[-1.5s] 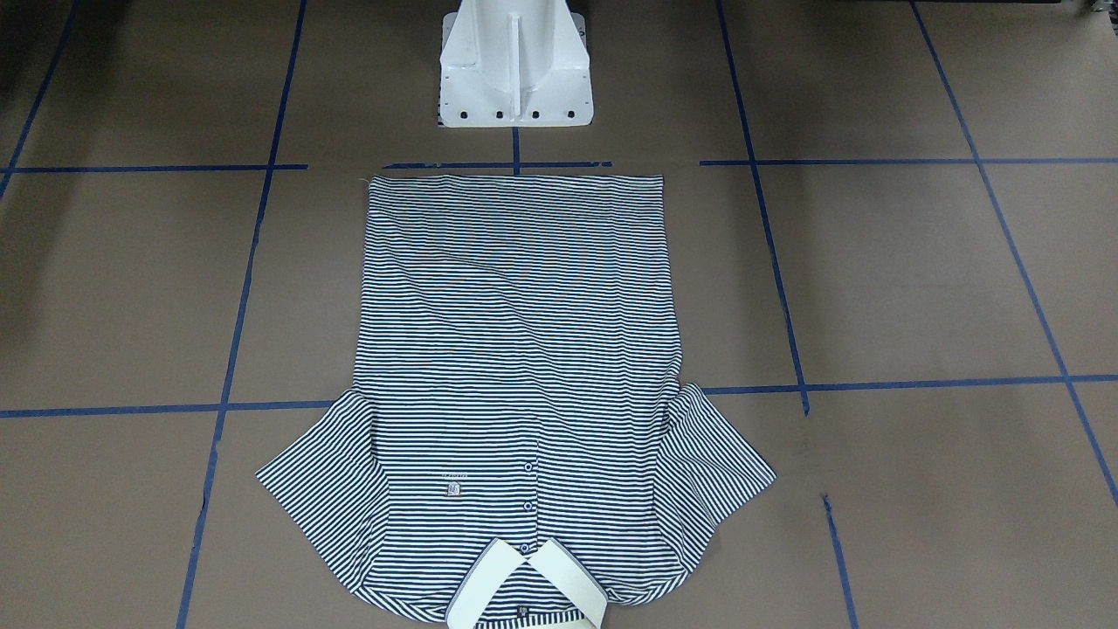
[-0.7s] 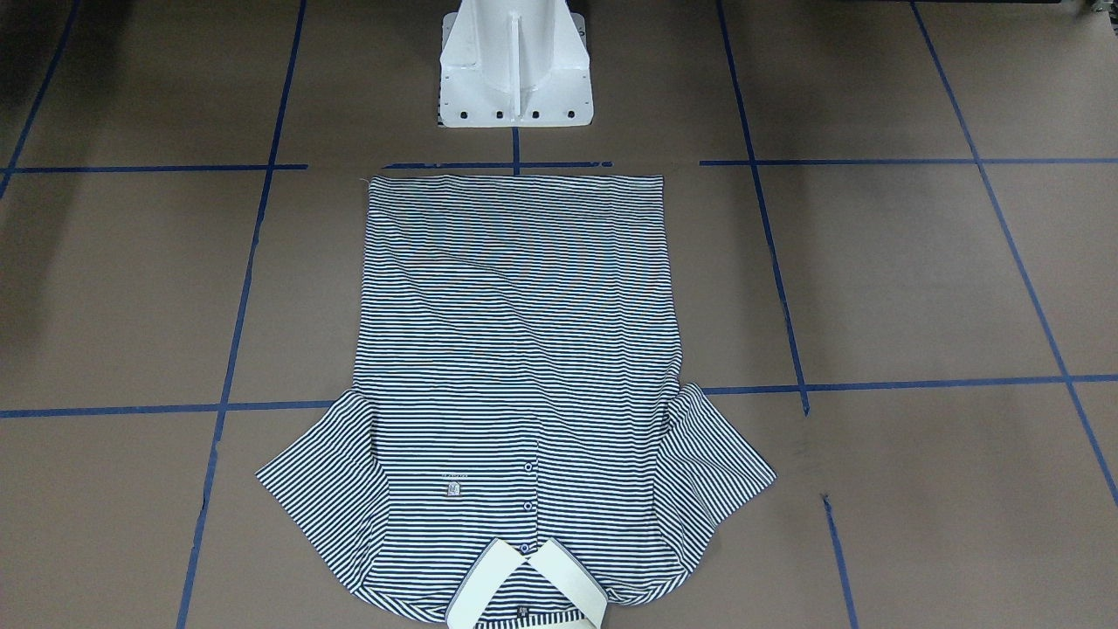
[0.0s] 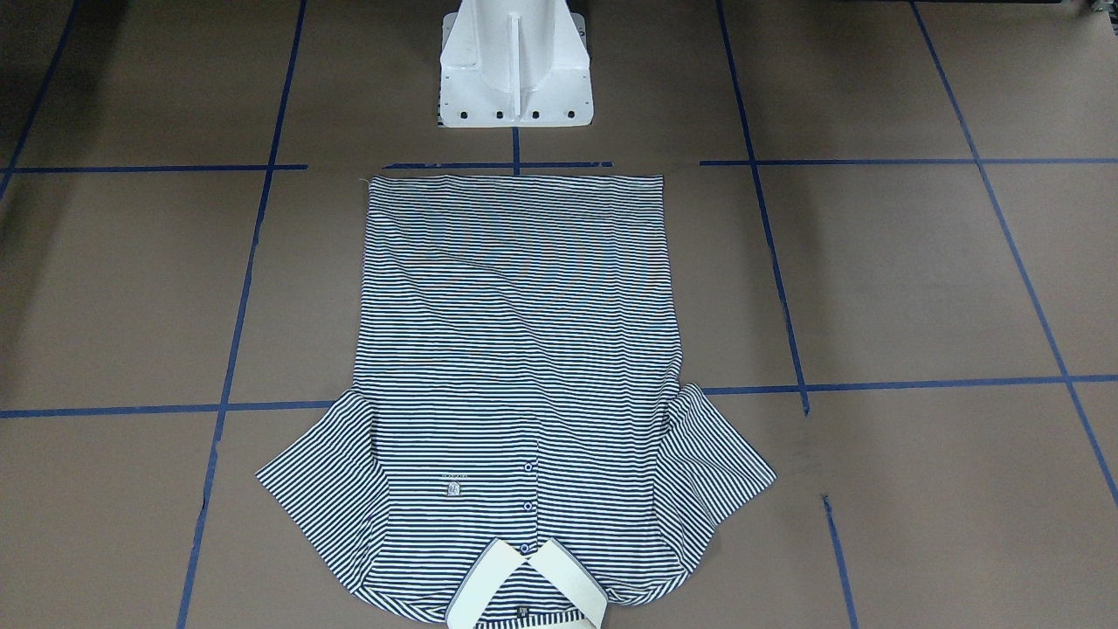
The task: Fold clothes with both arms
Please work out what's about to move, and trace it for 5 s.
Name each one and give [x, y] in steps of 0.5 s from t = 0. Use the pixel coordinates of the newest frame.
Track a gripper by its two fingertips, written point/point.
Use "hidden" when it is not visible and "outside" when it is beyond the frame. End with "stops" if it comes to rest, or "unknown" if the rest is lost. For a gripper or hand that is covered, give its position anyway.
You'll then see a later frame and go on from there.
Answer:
robot's right gripper: outside outside [100, 416]/[39, 422] [252, 456]/[206, 456] [278, 466]/[234, 465] [285, 475]/[245, 473] [285, 475]/[248, 473] [280, 476]/[253, 475] [277, 482]/[277, 482] [326, 491]/[326, 491] [421, 465]/[421, 465]

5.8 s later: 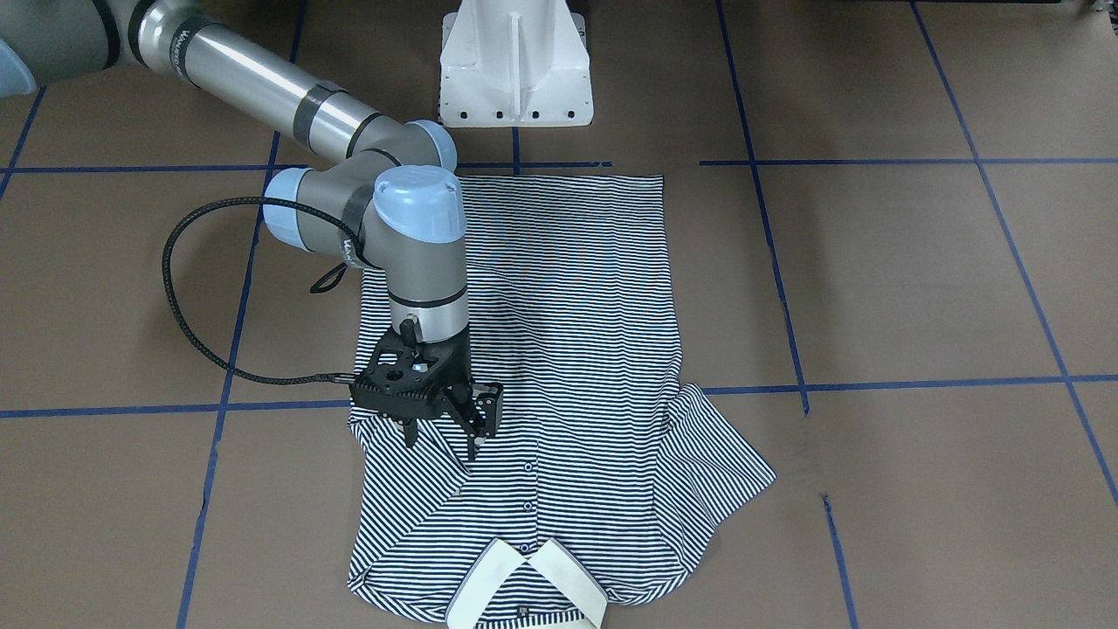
robot's left gripper: outside outside/[1088, 295] [1009, 382]/[942, 363] [868, 443]/[813, 435] [815, 465]/[765, 461] [789, 474]/[748, 473] [786, 474]/[748, 473] [782, 476]/[746, 475] [774, 476]/[747, 475] [772, 474]/[745, 474] [757, 473]/[754, 473]
robot's right gripper: [471, 458]/[416, 448] [351, 447]/[274, 448] [102, 397]/[17, 419] outside outside stops

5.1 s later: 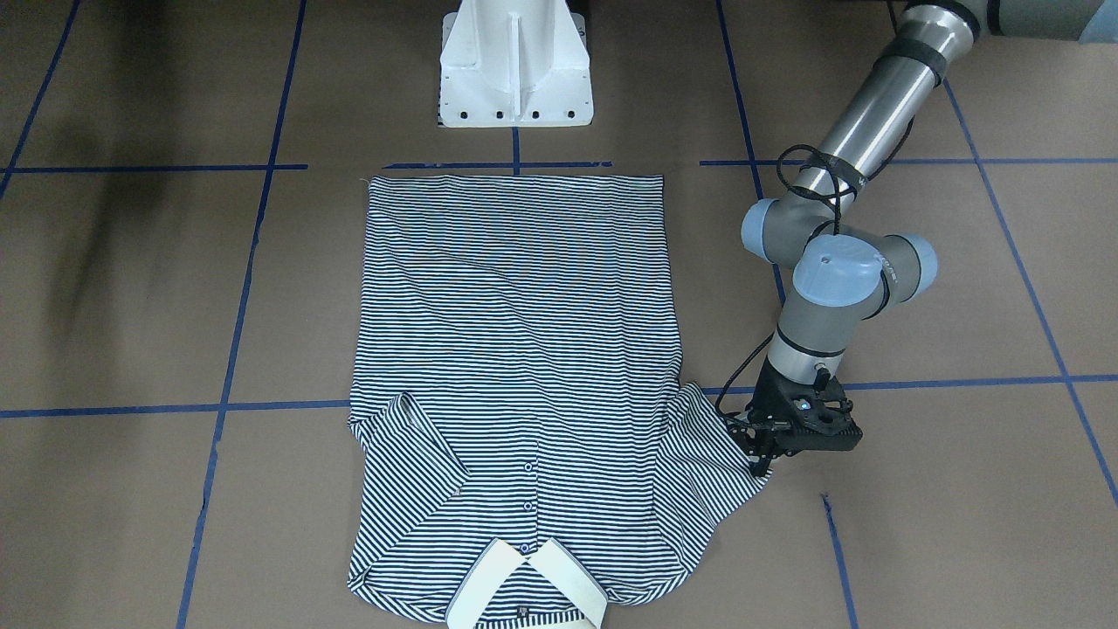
robot's left gripper: [755, 473]/[755, 473] [738, 471]/[738, 471] [682, 464]/[681, 464] [609, 461]/[609, 461] [601, 451]/[573, 451] [638, 384]/[571, 377] [641, 282]/[579, 268] [645, 216]/[590, 206] [674, 193]/[630, 188] [666, 186]/[635, 184] [657, 186]/[643, 185]
robot's right gripper: outside outside outside outside outside [109, 289]/[36, 308] [328, 210]/[266, 219] [385, 177]/[333, 179] stops

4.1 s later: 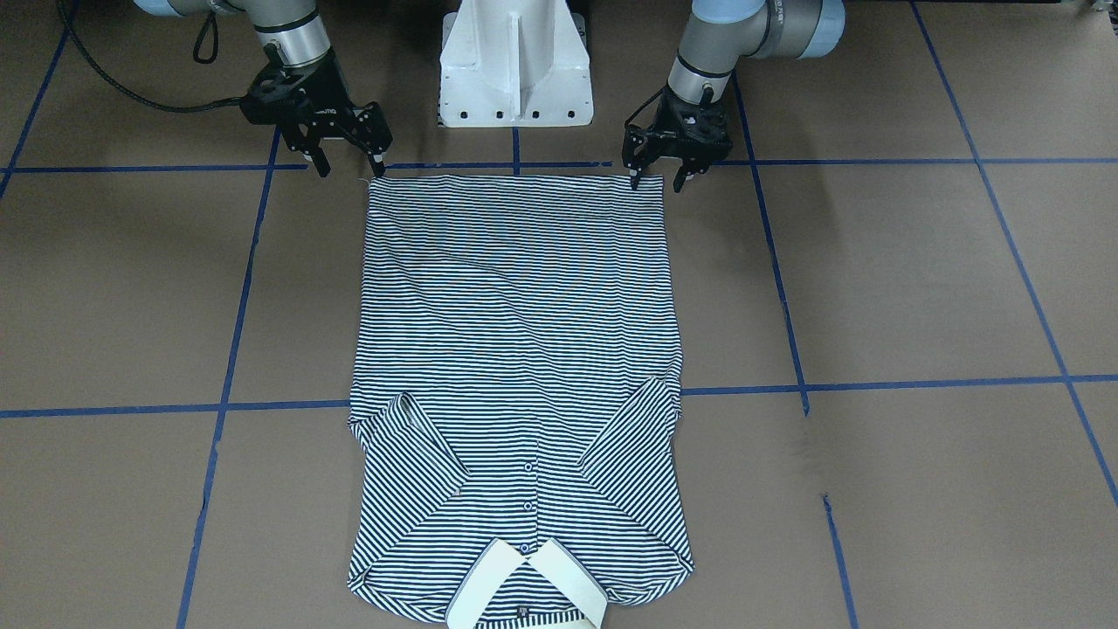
striped polo shirt: [519, 404] [519, 404] [519, 404] [518, 404] [518, 404] [517, 404] [517, 404] [517, 404] [519, 366] [520, 327] [522, 288]
robot's left gripper: [673, 191]/[632, 187] [666, 186]/[635, 184] [655, 186]/[646, 186] [648, 185]/[647, 185] [641, 181]/[641, 181] [634, 177]/[633, 177] [633, 177]/[633, 177] [633, 177]/[632, 177] [631, 147]/[630, 147] [650, 28]/[649, 28] [654, 78]/[653, 78]
robot's right gripper: [381, 178]/[330, 178] [382, 178]/[331, 178] [381, 178]/[330, 178] [381, 180]/[333, 176] [387, 187]/[348, 181] [390, 189]/[356, 184] [389, 186]/[362, 182] [375, 188]/[375, 188] [371, 170]/[370, 170] [347, 49]/[346, 49] [346, 73]/[346, 73]

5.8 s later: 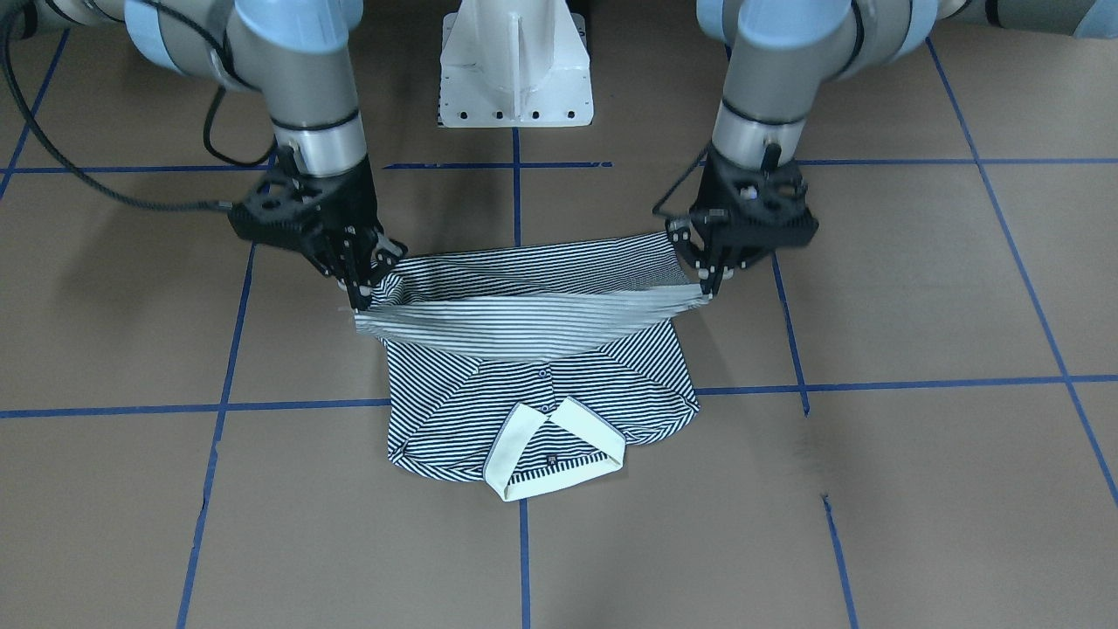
robot's left gripper: [708, 287]/[707, 287] [725, 382]/[724, 382] [728, 395]/[727, 395] [726, 394]/[725, 394] [732, 392]/[717, 391] [748, 358]/[683, 351] [697, 271]/[649, 264] [669, 252]/[640, 251] stops
robot's right gripper: [364, 306]/[363, 306] [374, 396]/[373, 395] [360, 420]/[359, 420] [361, 437]/[360, 437] [361, 445]/[353, 442] [381, 437]/[329, 429] [363, 400]/[292, 395] stops

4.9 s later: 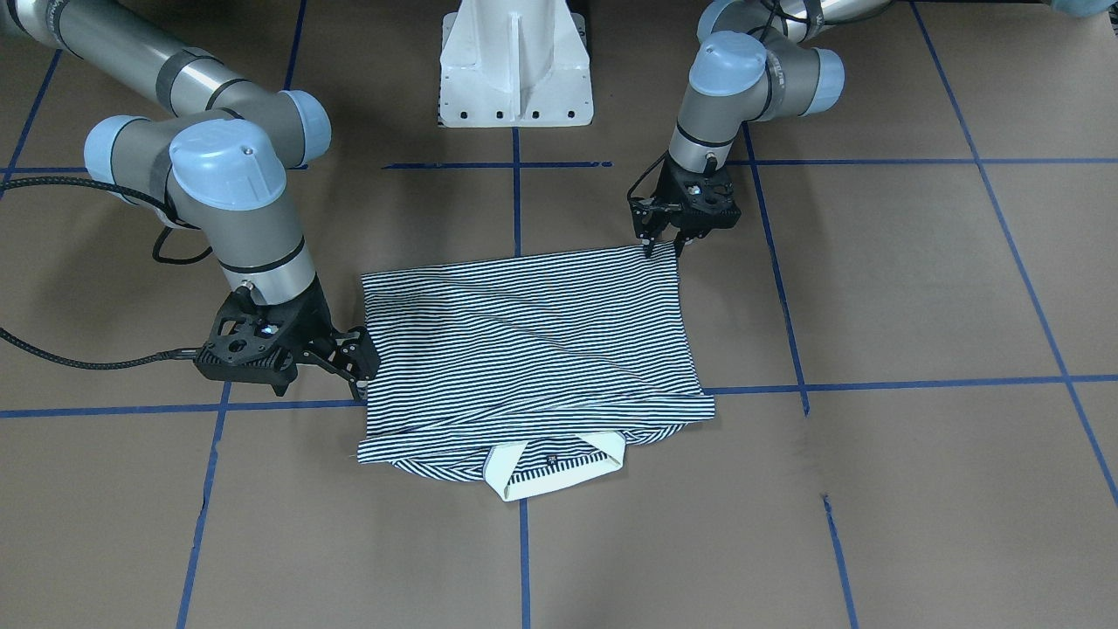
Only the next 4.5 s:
striped polo shirt: [533, 363] [548, 372] [563, 380] [597, 404] [649, 444] [657, 450] stops
robot's left gripper: [673, 255]/[645, 255] [658, 252]/[650, 252] [682, 278]/[679, 278] [787, 385]/[784, 385] [829, 520]/[826, 520] [881, 547]/[842, 543] [909, 537]/[831, 524] stops
robot's right gripper: [359, 399]/[287, 394] [359, 399]/[287, 394] [358, 399]/[287, 394] [359, 399]/[288, 394] [362, 400]/[291, 394] [387, 415]/[320, 404] [493, 460]/[446, 441] [546, 468]/[508, 450] [538, 467]/[509, 453] [518, 459]/[516, 458]

